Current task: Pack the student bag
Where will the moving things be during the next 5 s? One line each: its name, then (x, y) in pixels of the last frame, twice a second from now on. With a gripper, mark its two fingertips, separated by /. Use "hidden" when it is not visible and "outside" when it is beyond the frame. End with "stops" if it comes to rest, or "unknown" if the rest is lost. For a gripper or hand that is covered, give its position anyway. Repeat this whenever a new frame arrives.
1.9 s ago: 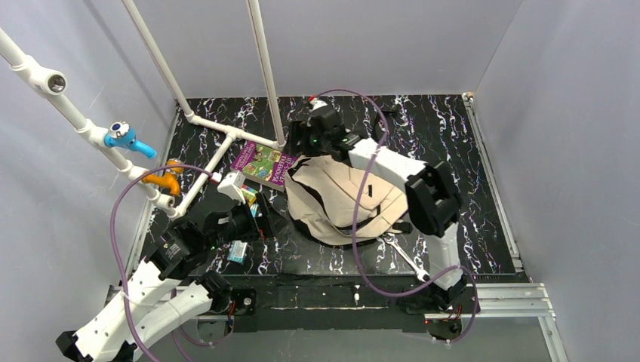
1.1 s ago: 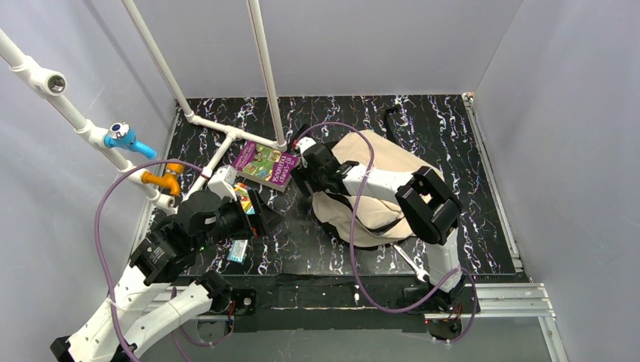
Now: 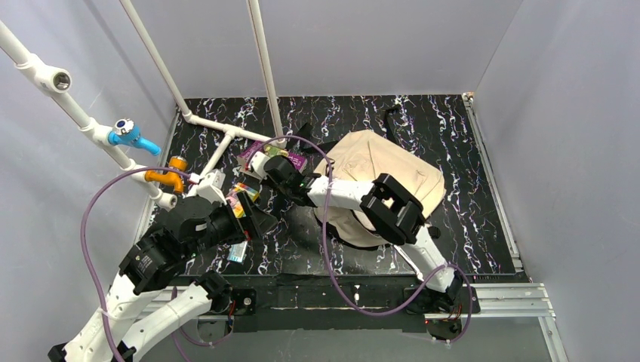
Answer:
purple paperback book: (272, 164) (276, 175) (280, 178) (283, 181) (288, 184) (285, 191) (275, 200) (278, 215) (290, 219) (316, 207) (336, 189)
robot's left gripper: (250, 223)/(277, 217) (253, 229)/(280, 218) (258, 230)/(284, 216) (253, 210)/(285, 211) (270, 191)/(291, 196) (276, 190)/(283, 193) (260, 201)/(268, 202) (263, 210)/(271, 210) (272, 214)/(278, 212) (309, 211)/(313, 207) (312, 183)/(315, 178)
robot's right gripper: (279, 176)/(279, 176) (283, 178)/(283, 178) (292, 175)/(292, 175) (290, 177)/(290, 177) (291, 176)/(291, 176) (291, 174)/(293, 179) (316, 181)/(340, 171) (354, 205)/(368, 189) (364, 189)/(364, 189) (362, 166)/(362, 166) (359, 165)/(359, 165)

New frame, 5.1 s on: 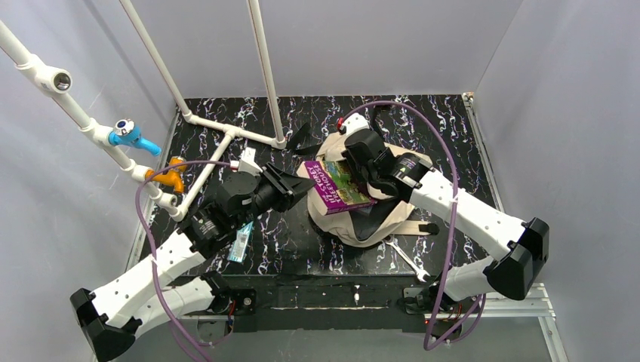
purple paperback book: (339, 186) (338, 196) (343, 182) (347, 182) (351, 184) (352, 195) (347, 198) hidden hidden hidden hidden
robot's left gripper: (311, 185)/(314, 180) (312, 196)/(316, 192) (320, 180)/(324, 175) (327, 172)/(329, 167) (333, 176)/(337, 172) (327, 187)/(344, 174) (292, 201)/(316, 194) (292, 204)/(304, 200) (305, 205)/(306, 205) (280, 215)/(296, 211) (268, 220)/(288, 216)
robot's right gripper: (359, 165)/(359, 165) (351, 167)/(351, 167) (350, 168)/(350, 168) (352, 166)/(352, 166) (347, 172)/(347, 172) (352, 173)/(352, 173) (351, 180)/(351, 180) (343, 211)/(346, 210) (314, 188)/(334, 182) (301, 168)/(312, 172) (304, 169)/(306, 170)

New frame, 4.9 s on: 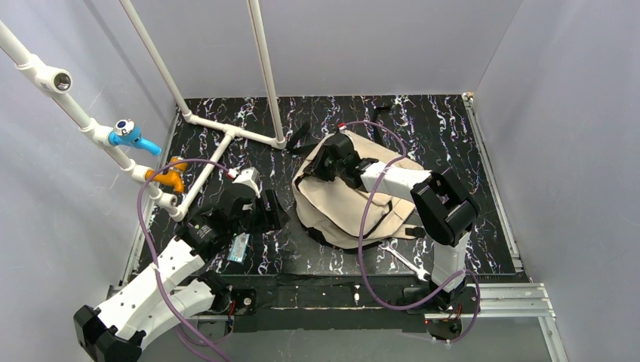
white pipe frame with faucets: (158, 111) (158, 111) (159, 111) (161, 110) (171, 105) stops
robot's left gripper: (268, 220)/(289, 216) (272, 220)/(295, 214) (284, 190)/(305, 182) (291, 161)/(306, 148) (292, 178)/(308, 166) (309, 180)/(321, 171) (316, 178)/(318, 177) (314, 177)/(316, 176) (306, 170)/(308, 169) stops
robot's right gripper: (306, 169)/(308, 171) (294, 165)/(294, 165) (303, 168)/(303, 168) (311, 168)/(311, 168) (312, 170)/(312, 170) (314, 177)/(314, 177) (317, 183)/(317, 183) (333, 206)/(333, 206) (351, 217)/(351, 216) (322, 201)/(337, 192) (316, 210)/(326, 203)

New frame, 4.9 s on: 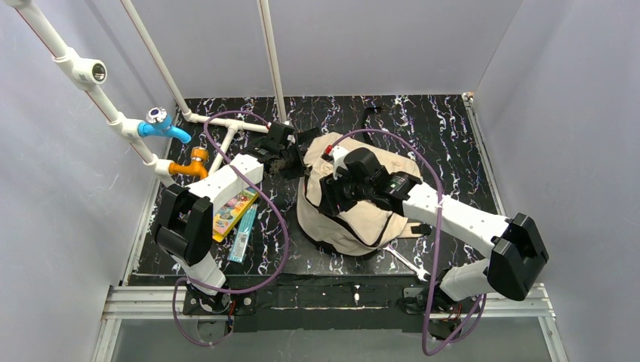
robot's left gripper: (307, 174)/(309, 173) (308, 174)/(310, 174) (308, 175)/(310, 174) (298, 187)/(317, 178) (304, 211)/(316, 200) (312, 202)/(314, 200) (312, 204)/(314, 202) (312, 203)/(314, 202) (311, 204)/(313, 202) (300, 202)/(302, 200) (295, 213)/(309, 205)
robot's right gripper: (319, 209)/(329, 202) (316, 208)/(325, 202) (318, 202)/(318, 202) (317, 203)/(317, 203) (317, 203)/(317, 203) (324, 210)/(324, 210) (326, 216)/(331, 213) (320, 211)/(324, 209) (323, 209)/(323, 209) (372, 223)/(372, 223) (366, 219)/(366, 219)

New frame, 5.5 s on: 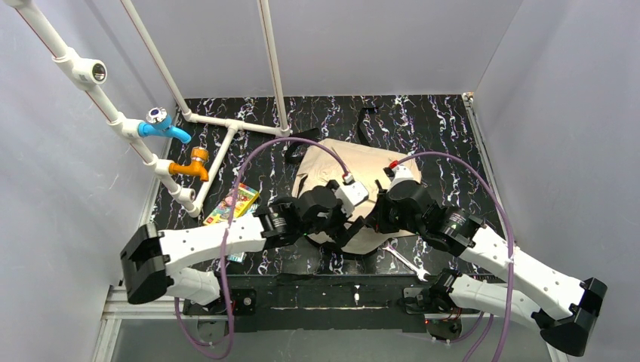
beige backpack: (353, 196) (351, 199) (347, 202) (346, 202) (346, 202) (346, 202) (346, 202) (346, 202) (345, 203) (342, 203) (339, 203)
robot's left gripper: (340, 205)/(357, 229) (344, 222)/(346, 225) (321, 233)/(323, 235) (321, 235)/(323, 237) (322, 237)/(323, 239) (321, 237)/(323, 240) (321, 237)/(323, 240) (321, 236)/(323, 239) (320, 234)/(322, 236) (314, 233)/(316, 237) (340, 233)/(347, 247)
robot's right gripper: (366, 219)/(366, 219) (381, 220)/(381, 220) (411, 215)/(411, 215) (353, 241)/(369, 234) (351, 255)/(364, 248) (370, 245)/(370, 245) (356, 250)/(368, 245) (356, 252)/(368, 247) (367, 239)/(367, 239) stops

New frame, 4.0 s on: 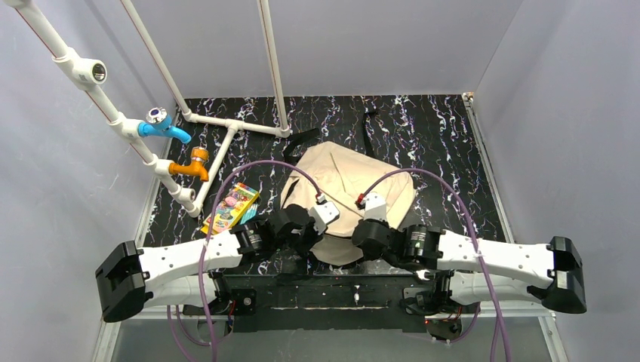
beige backpack: (345, 203) (342, 203) (339, 203) (335, 203) (332, 203) (330, 204) stops
robot's left gripper: (320, 235)/(322, 237) (316, 232)/(317, 235) (332, 230)/(340, 246) (342, 236)/(344, 239) (333, 238)/(334, 240) (329, 233)/(330, 235) (325, 230)/(327, 232) (317, 236)/(318, 238) (318, 242)/(327, 255) (331, 250)/(336, 258) (330, 252)/(338, 264)
robot's right gripper: (364, 242)/(364, 242) (373, 233)/(373, 233) (368, 239)/(368, 239) (374, 233)/(374, 233) (375, 227)/(375, 227) (375, 226)/(375, 226) (375, 227)/(375, 227) (396, 212)/(396, 212) (372, 221)/(383, 228) (359, 229)/(368, 235) (356, 231)/(362, 235)

